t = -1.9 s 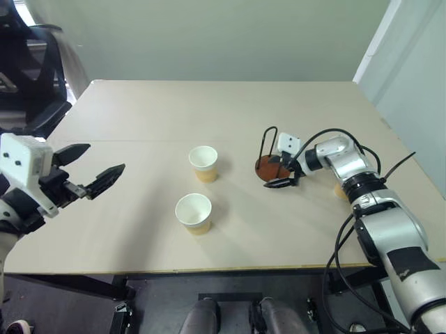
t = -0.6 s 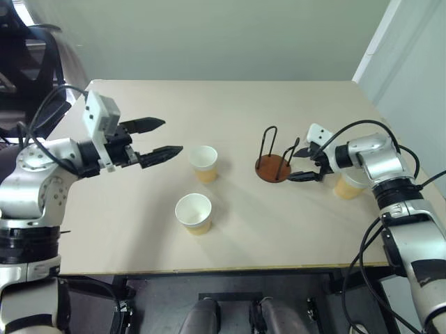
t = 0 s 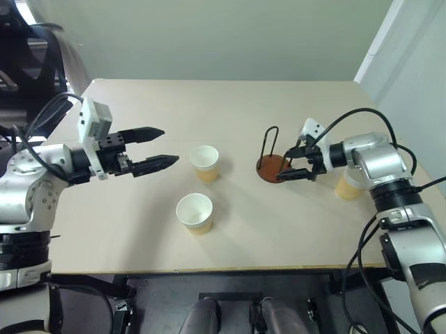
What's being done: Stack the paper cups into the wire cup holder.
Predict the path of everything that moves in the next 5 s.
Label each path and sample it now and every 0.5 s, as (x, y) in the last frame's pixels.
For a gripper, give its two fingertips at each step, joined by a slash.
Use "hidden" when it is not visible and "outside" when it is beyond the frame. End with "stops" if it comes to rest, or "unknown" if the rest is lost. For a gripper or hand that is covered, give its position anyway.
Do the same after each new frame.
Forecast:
wire cup holder with wooden base: (275, 159) (275, 159) (275, 156) (274, 160) (275, 166) (275, 172) (275, 178) stops
left gripper: (165, 132)/(179, 157) (165, 130)/(179, 156) (161, 127)/(175, 154) (157, 133)/(170, 160) (155, 137)/(167, 164) (155, 137)/(167, 164) (155, 138)/(167, 164) (169, 163)/(175, 193) (173, 167)/(177, 198) (176, 165)/(180, 196) (180, 160)/(185, 189)
right gripper: (283, 155)/(276, 177) (275, 156)/(266, 176) (275, 160)/(273, 164) (276, 165)/(274, 169) (279, 170)/(278, 175) (279, 177)/(279, 182) (279, 184)/(280, 189) (278, 185)/(280, 190) (278, 186)/(284, 202) (286, 170)/(292, 191) (306, 157)/(310, 179)

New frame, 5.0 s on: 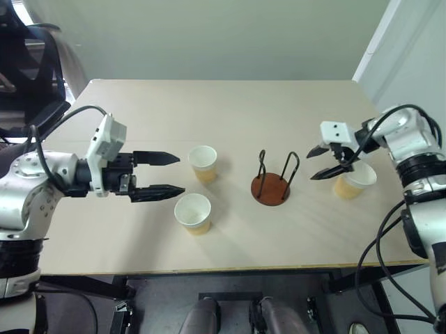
white and tan paper cup: (354, 181) (354, 181) (354, 181) (354, 181) (350, 174) (334, 155) (315, 141) (296, 137) (290, 142) (292, 146) (277, 175)
left gripper: (180, 160)/(185, 189) (188, 159)/(192, 188) (192, 158)/(196, 187) (195, 154)/(199, 185) (195, 150)/(199, 183) (191, 150)/(195, 182) (189, 150)/(194, 182) (190, 150)/(194, 181) (190, 153)/(194, 184) stops
right gripper: (306, 157)/(310, 179) (332, 157)/(335, 179) (346, 164)/(349, 187) (349, 172)/(353, 194) (350, 174)/(350, 184) (338, 159)/(336, 167) (323, 143)/(318, 154) (308, 138)/(300, 152) (301, 143)/(294, 157) (303, 147)/(297, 160) (291, 150)/(298, 170)

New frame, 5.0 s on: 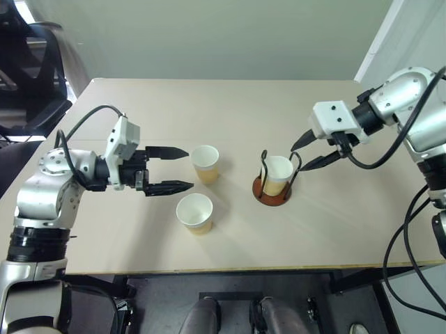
white and tan paper cup: (204, 164) (204, 164) (204, 164) (204, 164) (204, 164) (204, 164) (205, 163) (206, 163) (207, 162) (201, 159) (194, 157)
left gripper: (189, 154)/(194, 184) (182, 145)/(190, 175) (162, 149)/(168, 181) (161, 145)/(164, 179) (171, 147)/(170, 179) (182, 148)/(177, 179) (190, 152)/(183, 181) (195, 154)/(188, 180) (201, 156)/(193, 179) (197, 161)/(194, 174) (188, 161)/(190, 170)
right gripper: (291, 150)/(298, 170) (270, 132)/(273, 150) (281, 141)/(284, 158) (286, 145)/(289, 161) (289, 142)/(292, 159) (292, 140)/(295, 157) (294, 138)/(297, 155) (295, 138)/(298, 155) (295, 138)/(299, 155) (299, 138)/(303, 154) (306, 138)/(309, 154)

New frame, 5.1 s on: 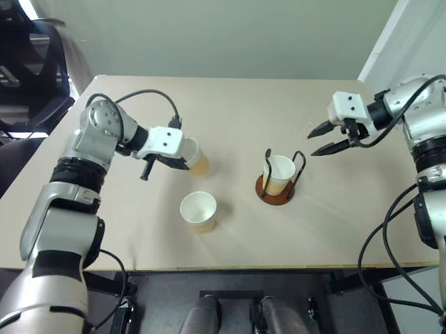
white and tan paper cup: (278, 175) (278, 175) (279, 175) (282, 175) (286, 175) stops
white and tan paper cup: (192, 157) (197, 132) (213, 113) (238, 98) (259, 106) (278, 116) (287, 125) (293, 136) (289, 142) (289, 146) (291, 149)
white and tan paper cup: (199, 212) (199, 212) (199, 212) (202, 212) (206, 212) stops
left gripper: (187, 161)/(190, 169) (190, 137)/(194, 146) (204, 118)/(209, 127) (228, 102)/(233, 113) (251, 109)/(254, 120) (270, 119)/(272, 130) (279, 129)/(281, 139) (284, 138)/(286, 148) (282, 145)/(283, 155) (284, 145)/(281, 158) (288, 139)/(277, 160)
right gripper: (307, 138)/(311, 154) (313, 139)/(316, 155) (314, 131)/(315, 147) (318, 128)/(319, 145) (319, 130)/(320, 146) (322, 132)/(323, 148) stops

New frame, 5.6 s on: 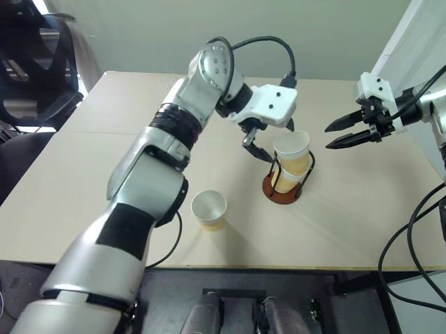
white and tan paper cup: (293, 152) (293, 153) (294, 156) (289, 168) (287, 168) stops
white and tan paper cup: (208, 210) (208, 210) (208, 210) (208, 210) (208, 210) (206, 209) (205, 210) (203, 210) (202, 212) (198, 211) (193, 200)
left gripper: (293, 131)/(273, 162) (309, 137)/(290, 169) (316, 132)/(299, 165) (292, 118)/(276, 153) (247, 126)/(234, 160) (241, 167)/(227, 198) (228, 170)/(214, 199) (217, 176)/(202, 204) (217, 182)/(204, 207) (214, 188)/(207, 205) (203, 181)/(202, 189)

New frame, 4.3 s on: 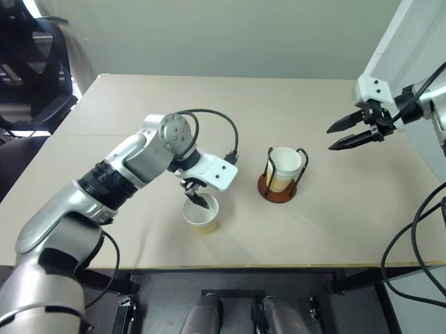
white and tan paper cup: (201, 212) (194, 210) (191, 186) (210, 142) (241, 130) (259, 122) (280, 125) (285, 136) (287, 147) (290, 157) (293, 163)
left gripper: (220, 186)/(209, 209) (206, 191)/(203, 198) (200, 166)/(200, 174) (216, 122)/(217, 130) (249, 109)/(248, 118) (266, 100)/(266, 110) (288, 104)/(287, 113) (293, 114)/(292, 124) (290, 116)/(289, 128) (264, 81)/(267, 109) (229, 42)/(240, 79)
right gripper: (326, 132)/(328, 148) (316, 135)/(318, 151) (316, 132)/(318, 149) (319, 138)/(323, 156) (323, 141)/(327, 158) (326, 140)/(330, 158) (327, 142)/(331, 159) (328, 143)/(332, 160) (329, 143)/(333, 159) (324, 139)/(327, 156) (314, 134)/(318, 151)

